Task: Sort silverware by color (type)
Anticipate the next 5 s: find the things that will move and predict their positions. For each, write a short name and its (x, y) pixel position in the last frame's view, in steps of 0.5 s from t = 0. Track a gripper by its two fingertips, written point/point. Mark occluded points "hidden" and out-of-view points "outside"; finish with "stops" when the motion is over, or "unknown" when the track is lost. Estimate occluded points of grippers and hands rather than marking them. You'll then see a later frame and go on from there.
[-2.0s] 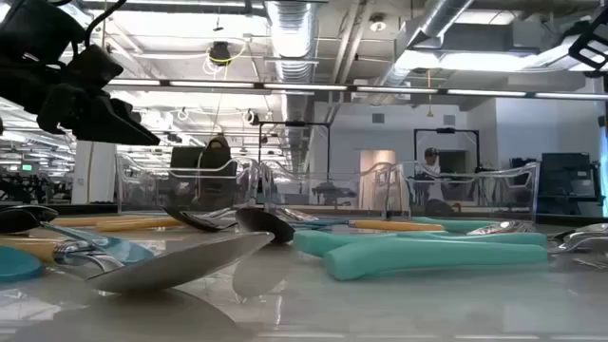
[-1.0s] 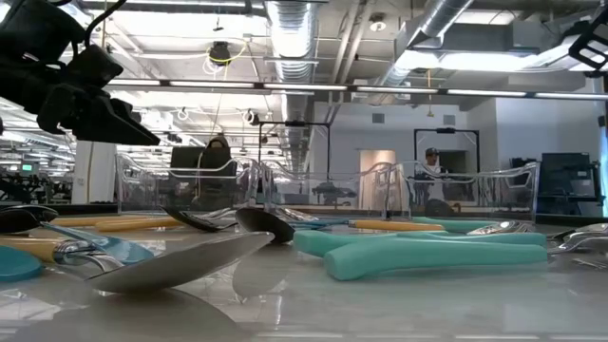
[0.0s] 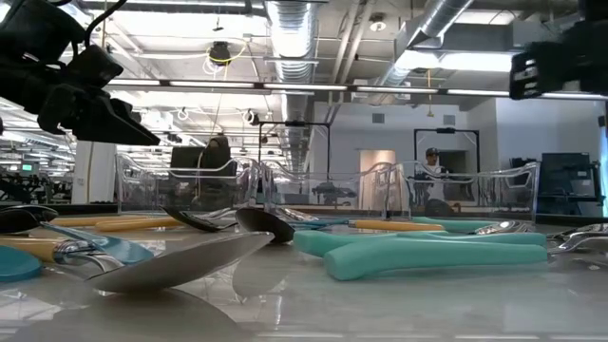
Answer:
teal-handled spoon: (471, 225) (471, 225) (471, 225) (471, 225) (471, 225) (471, 225) (471, 225) (471, 225) (470, 223) (463, 196) (437, 130)
robot's left gripper: (157, 144)/(149, 145) (158, 143)/(149, 145) (174, 43)/(168, 28) (167, 18)/outside (179, 14)/outside (181, 23)/outside (181, 27)/(174, 0) (181, 29)/(175, 2) (181, 31)/(175, 4) stops
robot's right gripper: (562, 31)/(520, 48) outside outside (468, 30)/(475, 39) (448, 92)/(458, 105) (444, 168)/(460, 171) (461, 227)/(475, 219) (476, 250)/(489, 238) (481, 246)/(486, 244) (451, 205)/(458, 206) (402, 109)/(407, 111)

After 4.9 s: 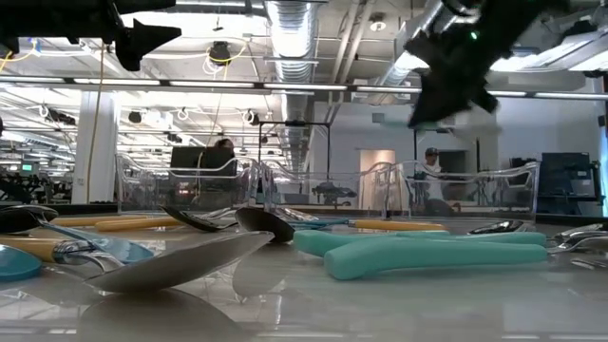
teal-handled spoon: (435, 126) (446, 146) (458, 166) (458, 193) (458, 215) stops
robot's left gripper: (181, 33)/(176, 6) (181, 36)/(178, 11) (181, 41)/(179, 16) (181, 42)/(179, 17) (181, 42)/(179, 17) (181, 42)/(179, 17) (181, 51)/(180, 26) (181, 54)/(180, 30) (181, 55)/(180, 30) (180, 61)/(180, 37) (180, 61)/(180, 37)
robot's right gripper: (407, 127)/(413, 129) (428, 127)/(431, 124) (447, 171)/(446, 169) (451, 200)/(451, 198) (428, 172)/(431, 169) (396, 76)/(399, 89) (394, 64)/(384, 84) (431, 133)/(402, 147) (464, 215)/(421, 211) (447, 214)/(406, 210) (447, 233)/(406, 223)

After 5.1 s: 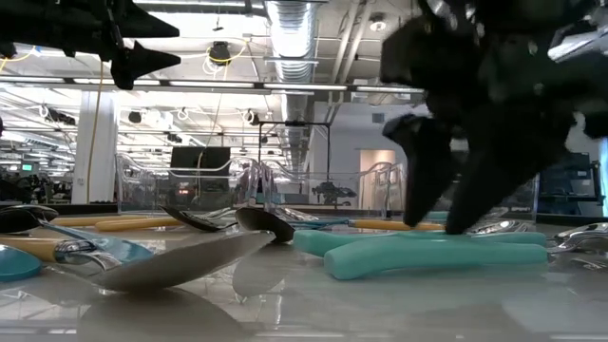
teal-handled utensil: (410, 237) (409, 237) (410, 216) (415, 163) (420, 109) (449, 125) (458, 172) (453, 203) (452, 212) stops
blue-handled metal spoon: (286, 225) (286, 225) (284, 225) (278, 224) (273, 223) stops
robot's right gripper: (449, 232)/(407, 223) (452, 255)/(410, 243) (431, 249)/(423, 247) (410, 195)/(404, 196) (408, 100)/(408, 101) (452, 130)/(454, 129) (453, 174)/(454, 173) (453, 211)/(455, 210) (448, 203)/(451, 201) (428, 172)/(436, 170) (408, 87)/(405, 99)

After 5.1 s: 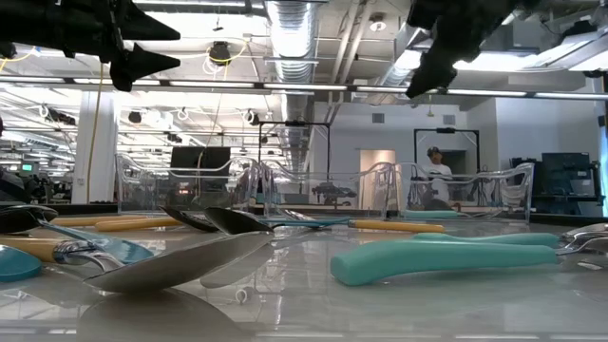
teal-handled utensil: (518, 239) (518, 239) (518, 239) (518, 239) (518, 239) (518, 239) (518, 239) (519, 240) (515, 239) (471, 192) (439, 124)
robot's right gripper: (412, 83)/(406, 98) (490, 171)/(464, 176) (552, 214)/(504, 213) (569, 229)/(519, 224) (568, 228)/(520, 224) (557, 224)/(512, 222) (550, 223)/(507, 221) (566, 243)/(516, 236) (554, 256)/(522, 249) (501, 207)/(495, 207) (443, 121)/(444, 122)

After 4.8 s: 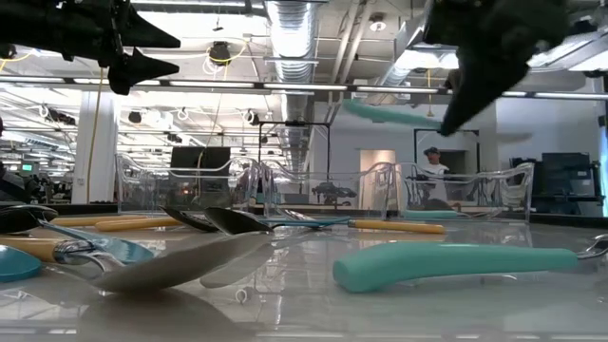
teal-handled utensil: (437, 124) (443, 123) (449, 159) (454, 190) (454, 199) (453, 209) stops
robot's right gripper: (442, 131)/(440, 132) (445, 129)/(446, 128) (453, 172)/(455, 171) (463, 195)/(464, 194) (466, 211)/(468, 209) (463, 205)/(467, 201) (452, 179)/(458, 175) (426, 138)/(432, 138) (408, 115)/(408, 118) (406, 67)/(400, 78) (414, 24)/(402, 48)

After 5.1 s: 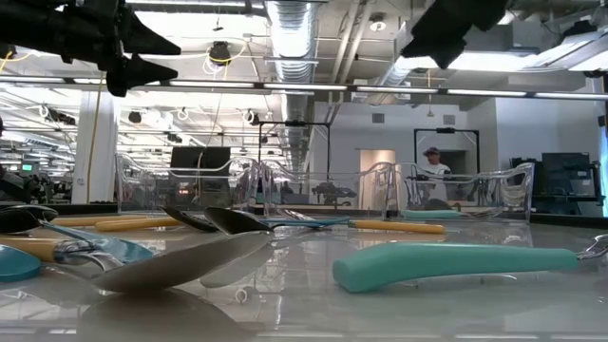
teal-handled utensil: (495, 260) (495, 260) (495, 260) (495, 260) (495, 260) (495, 260) (495, 260) (495, 257) (486, 242) (462, 217) (430, 141)
robot's left gripper: (177, 75)/(180, 55) (174, 78)/(181, 61) (175, 89)/(178, 72) (176, 88)/(176, 67) (175, 91)/(175, 68) (170, 104)/(172, 84) (169, 106)/(172, 86) stops
robot's right gripper: (411, 36)/(401, 59) (363, 56)/(363, 77) (335, 87)/(334, 108) (349, 73)/(345, 101) (453, 86)/(421, 123) (587, 208)/(494, 211) outside/(523, 238) outside/(560, 268) (556, 275)/(545, 271) (496, 221)/(489, 220) (445, 148)/(442, 148)

